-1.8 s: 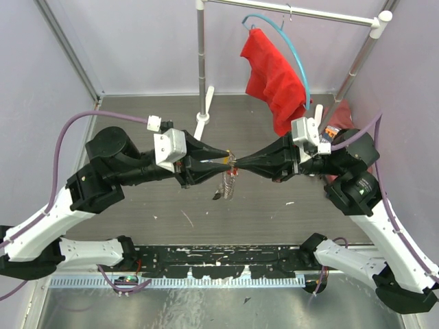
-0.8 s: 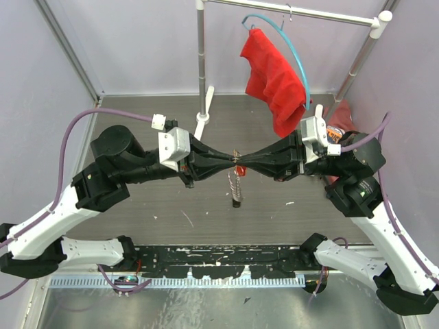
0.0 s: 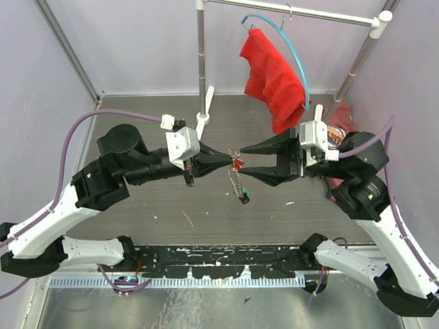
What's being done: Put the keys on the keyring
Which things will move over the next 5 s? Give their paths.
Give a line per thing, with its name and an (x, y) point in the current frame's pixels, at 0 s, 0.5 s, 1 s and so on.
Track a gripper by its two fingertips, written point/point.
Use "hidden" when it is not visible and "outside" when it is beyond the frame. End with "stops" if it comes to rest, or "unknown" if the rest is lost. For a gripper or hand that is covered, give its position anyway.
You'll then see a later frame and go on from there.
keyring with coil and tagged keys: (237, 176) (224, 173) (209, 171) (201, 171) (192, 190) (185, 191) (178, 187) (181, 188) (178, 191) (191, 189) (207, 186)
key with blue tag: hidden hidden hidden (206, 163) (206, 163) (206, 163) (206, 163) (212, 161) (206, 159) (214, 155) (226, 151)
robot's left gripper: (233, 159)/(233, 159) (222, 158)/(222, 158) (209, 157)/(209, 157) (199, 160)/(199, 160) (194, 177)/(194, 177) (186, 178)/(186, 178) (172, 175)/(172, 175) (171, 175)/(171, 175) (172, 175)/(172, 175) (177, 174)/(177, 174) (192, 170)/(192, 170)
robot's right gripper: (239, 168)/(240, 149) (257, 137)/(266, 122) (243, 130)/(254, 121) (221, 148)/(233, 143) (214, 161)/(223, 159) (204, 159)/(214, 155) (204, 163)/(212, 159) (209, 161)/(210, 161) (206, 155)/(206, 155) (205, 153)/(205, 153) (222, 144)/(222, 144)

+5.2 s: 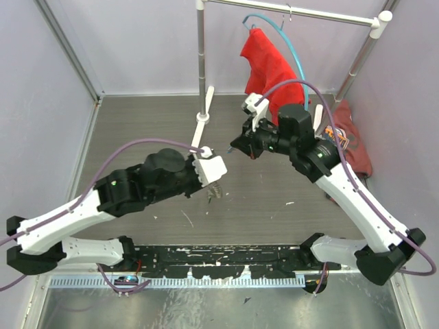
keyring with coil and tagged keys: (215, 185) (220, 176) (214, 185) (207, 163) (208, 155) (215, 155) (221, 153) (227, 158) (238, 173) stops
key with blue tag: (231, 149) (254, 154) (253, 154) (252, 151) (240, 158) (238, 158) (239, 160) (240, 162) (242, 162) (242, 158) (241, 156)
robot's left gripper: (210, 172)/(210, 172) (219, 169)/(219, 169) (208, 170)/(208, 170) (207, 150)/(207, 150) (208, 140)/(208, 140) (213, 138)/(213, 138) (224, 148)/(224, 148) (227, 148)/(227, 148) (232, 147)/(232, 147) stops
robot's right gripper: (233, 143)/(233, 143) (254, 149)/(254, 149) (259, 146)/(259, 146) (256, 142)/(256, 142) (244, 150)/(244, 150) (238, 148)/(238, 148) (242, 153)/(242, 153) (242, 154)/(242, 154) (241, 152)/(241, 152) (241, 147)/(241, 147) (241, 146)/(241, 146)

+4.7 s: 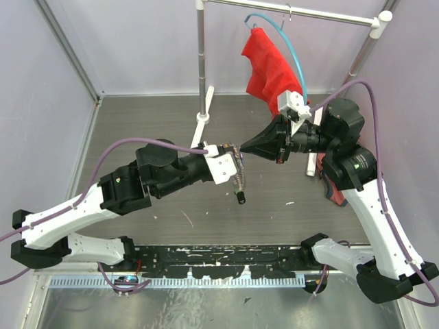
keyring with coil and tagged keys: (237, 173) (237, 172) (236, 172) (235, 172) (232, 168) (228, 164) (226, 166) (228, 178) (231, 181) (231, 179) (230, 178)
key with blue tag: (241, 156) (241, 156) (240, 156) (239, 156) (236, 155) (234, 155) (233, 159) (235, 167) (237, 173) stops
robot's left gripper: (234, 148)/(234, 148) (233, 148)/(233, 148) (232, 149)/(232, 149) (233, 151)/(233, 151) (234, 154)/(234, 154) (230, 157)/(230, 157) (228, 153)/(228, 153) (229, 159)/(229, 159) (231, 162)/(231, 162) (232, 162)/(232, 162) (232, 158)/(234, 166)
robot's right gripper: (241, 147)/(241, 147) (241, 144)/(241, 144) (241, 143)/(241, 143) (239, 146)/(239, 146) (240, 147)/(240, 142) (245, 159)/(245, 144) (240, 162)/(238, 148) (239, 164)/(237, 149) (234, 164)/(233, 156) (233, 164)/(232, 158) (232, 160)/(232, 160)

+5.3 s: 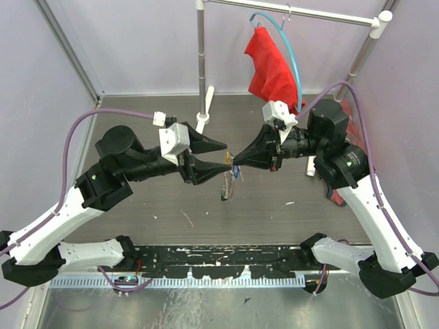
keyring with coil and tagged keys: (228, 178) (233, 180) (233, 180) (232, 181) (231, 184) (233, 184) (232, 184) (227, 182) (221, 179) (219, 173) (222, 176)
key with blue tag: (237, 172) (239, 173) (237, 175) (237, 176) (237, 177) (238, 176) (237, 176) (232, 174) (227, 171) (222, 162) (225, 160)
robot's left gripper: (228, 148)/(232, 166) (231, 158)/(233, 168) (231, 160)/(233, 169) (232, 160)/(233, 167) (234, 164)/(235, 168) (235, 163)/(236, 169) (235, 163)/(236, 168) (234, 165)/(234, 165) (224, 162)/(224, 162) (218, 157)/(218, 157) (219, 151)/(219, 151)
robot's right gripper: (233, 160)/(233, 160) (235, 162)/(235, 162) (235, 164)/(235, 164) (235, 167)/(235, 166) (235, 167)/(235, 167) (234, 166)/(234, 166) (234, 167)/(234, 166) (234, 167)/(234, 167) (238, 159)/(240, 149) (229, 159)/(230, 148) (229, 160)/(230, 148)

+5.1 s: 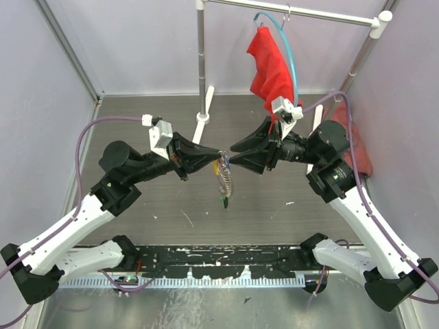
key with blue tag: (226, 161) (227, 165) (228, 168) (228, 166) (228, 166) (228, 169) (226, 171) (227, 169) (228, 169) (227, 169) (227, 173)
robot's right gripper: (229, 158)/(230, 148) (230, 159)/(230, 153) (229, 159)/(229, 158) (230, 157)/(230, 157) (230, 158)/(230, 158) (228, 161)/(228, 161) (228, 163)/(229, 158) (235, 160)/(236, 148) (229, 161)/(229, 150) (225, 159)/(225, 158) (226, 160)/(226, 159)

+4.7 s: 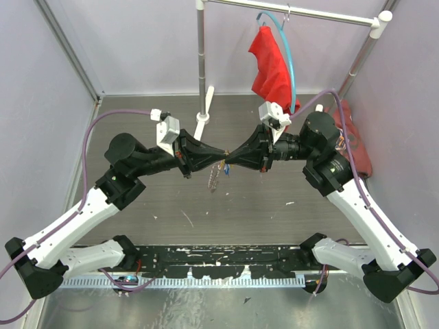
keyring with coil and tagged keys: (217, 173) (224, 177) (216, 190) (215, 189) (219, 191) (215, 194) (221, 186) (219, 180) (212, 181) (209, 180) (212, 177)
key with blue tag: (227, 169) (226, 177) (222, 185) (223, 185) (224, 186) (222, 185) (224, 181) (221, 176) (218, 174) stops
robot's left gripper: (226, 154)/(226, 154) (223, 147)/(224, 161) (221, 161)/(222, 175) (218, 171)/(219, 179) (220, 169)/(220, 176) (221, 171)/(222, 173) (221, 169)/(221, 169) (215, 162)/(215, 162) (213, 157)/(213, 157) (213, 155)/(213, 155) (213, 154)/(213, 154)
robot's right gripper: (225, 159)/(225, 159) (228, 162)/(228, 162) (222, 176)/(222, 176) (222, 175)/(222, 175) (221, 176)/(221, 176) (221, 175)/(221, 175) (221, 174)/(221, 171) (227, 164)/(228, 154) (219, 167)/(220, 155) (217, 164)/(217, 153) (217, 164)/(217, 153)

